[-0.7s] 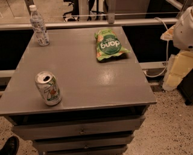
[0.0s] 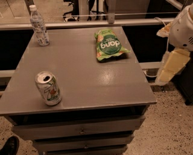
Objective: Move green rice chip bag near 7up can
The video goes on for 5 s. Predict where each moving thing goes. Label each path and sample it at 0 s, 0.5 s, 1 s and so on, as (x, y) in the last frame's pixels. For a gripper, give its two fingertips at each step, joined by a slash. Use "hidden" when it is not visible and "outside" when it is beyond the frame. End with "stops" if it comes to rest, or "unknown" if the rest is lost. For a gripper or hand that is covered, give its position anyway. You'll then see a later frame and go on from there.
green rice chip bag: (110, 45) (110, 45) (110, 45) (110, 45) (110, 45) (110, 44) (109, 43) (111, 40) (109, 43) (105, 51) (99, 63)
robot gripper: (157, 34)/(158, 83) (146, 30)/(142, 69) (135, 26)/(126, 56) (127, 25)/(113, 46) (123, 31)/(110, 47) (117, 38)/(109, 48) (111, 44)/(110, 47) (113, 38)/(112, 41) (111, 38)/(111, 41) (108, 43)/(108, 47) (102, 53)/(103, 56)

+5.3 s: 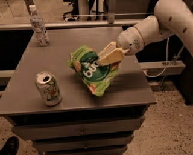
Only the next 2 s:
green rice chip bag: (93, 70) (86, 75) (81, 79) (81, 82) (82, 84)
robot gripper: (97, 59)/(97, 63) (89, 63)/(90, 68) (84, 67)/(84, 71) (84, 61)/(88, 76) (84, 55)/(92, 81)

